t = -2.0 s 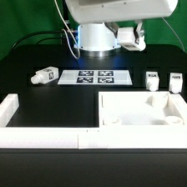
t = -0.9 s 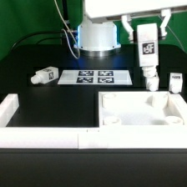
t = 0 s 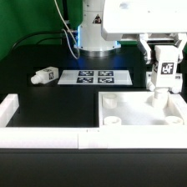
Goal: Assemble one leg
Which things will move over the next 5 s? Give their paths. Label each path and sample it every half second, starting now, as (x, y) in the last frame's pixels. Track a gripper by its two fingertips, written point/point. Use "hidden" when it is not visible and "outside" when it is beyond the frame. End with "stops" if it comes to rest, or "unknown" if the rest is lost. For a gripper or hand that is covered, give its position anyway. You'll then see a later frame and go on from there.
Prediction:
white table leg with tags: (165, 70) (172, 81) (176, 90) (177, 96) (177, 99) (177, 101) (176, 103) stops
gripper: (156, 61)/(173, 61) (159, 70)/(176, 70) (170, 81)/(185, 81) (170, 87)/(185, 86) (168, 93)/(184, 93) (165, 95)/(185, 94) (161, 91)/outside (161, 95)/outside (165, 96)/outside (170, 95)/(185, 97) (177, 95)/(185, 100)

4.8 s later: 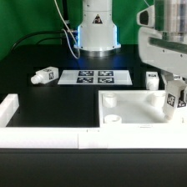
gripper: (175, 94)/(185, 99) (175, 95)/outside (162, 95)/outside (162, 99)/outside (171, 98)/outside (172, 96)/(183, 100) (170, 95)/(185, 103) (161, 95)/outside (159, 100)/outside (169, 99)/(185, 101) (174, 96)/(183, 102)

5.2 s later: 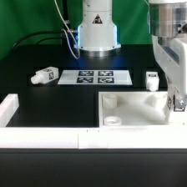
gripper: (175, 97)/(180, 103) (164, 96)/outside (158, 99)/outside (167, 100)/outside (173, 98)/(185, 103) (177, 99)/(179, 106) (177, 97)/(185, 109) (174, 95)/outside (160, 100)/outside (171, 100)/(185, 104) (174, 100)/(184, 106)

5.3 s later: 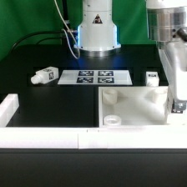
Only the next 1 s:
gripper: (177, 100)/(180, 106) (179, 100)/(178, 106) (176, 86)/(177, 99)

